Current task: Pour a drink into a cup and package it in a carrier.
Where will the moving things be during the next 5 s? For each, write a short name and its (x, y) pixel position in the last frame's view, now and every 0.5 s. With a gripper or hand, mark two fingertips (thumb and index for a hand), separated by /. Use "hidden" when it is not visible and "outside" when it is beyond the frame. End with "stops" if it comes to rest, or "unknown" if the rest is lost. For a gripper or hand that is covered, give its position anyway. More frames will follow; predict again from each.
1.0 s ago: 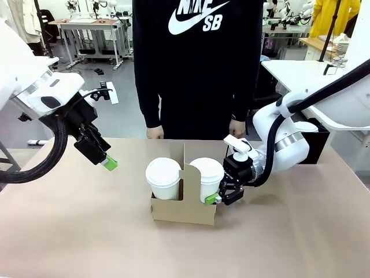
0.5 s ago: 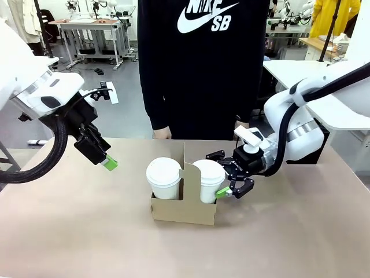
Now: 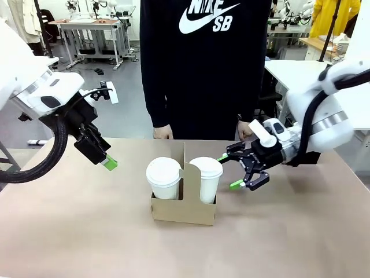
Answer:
brown cardboard cup carrier: (184, 189) (184, 189) (184, 189) (184, 189) (184, 189) (184, 188) (188, 158) (243, 104) (295, 77) (327, 68) (334, 71)
white lidded paper cup: (165, 186) (165, 186) (165, 186) (166, 186) (166, 185) (166, 184) (172, 155) (242, 105) (303, 74) (339, 66) hidden
white lidded paper cup: (205, 186) (205, 186) (205, 186) (205, 186) (205, 186) (205, 186) (206, 153) (244, 97) (287, 68) (317, 64) (324, 68)
hand on the left: (172, 140)/(166, 143) (173, 140)/(168, 143) (173, 140)/(169, 142) (176, 142)/(170, 146) (181, 149)/(174, 155) (186, 156)/(178, 165) (197, 123)/(193, 132) (257, 69)/(250, 77) (309, 44)/(304, 51) (341, 42)/(338, 47) outside
hand on the right: (240, 138)/(245, 138) (239, 139)/(243, 140) (239, 139)/(243, 140) (240, 138)/(243, 140) (241, 136)/(241, 138) (242, 135)/(240, 137) (238, 126)/(234, 127) outside outside outside outside
robot's right gripper: (217, 165)/(229, 187) (278, 145)/(272, 163) (304, 134)/(289, 145) (302, 136)/(287, 147) stops

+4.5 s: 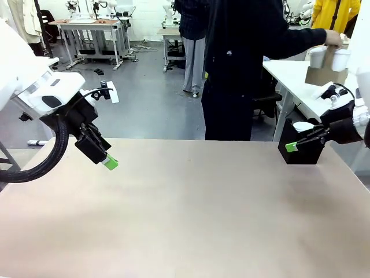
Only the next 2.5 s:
brown cardboard cup carrier: (327, 68) (334, 71) (340, 75) (346, 78) stops
white lidded paper cup: (317, 64) (324, 68) (330, 71) (337, 75) stops
hand on the right: outside outside outside (309, 89)/(315, 88) (289, 106)/(294, 106) (277, 116)/(282, 118)

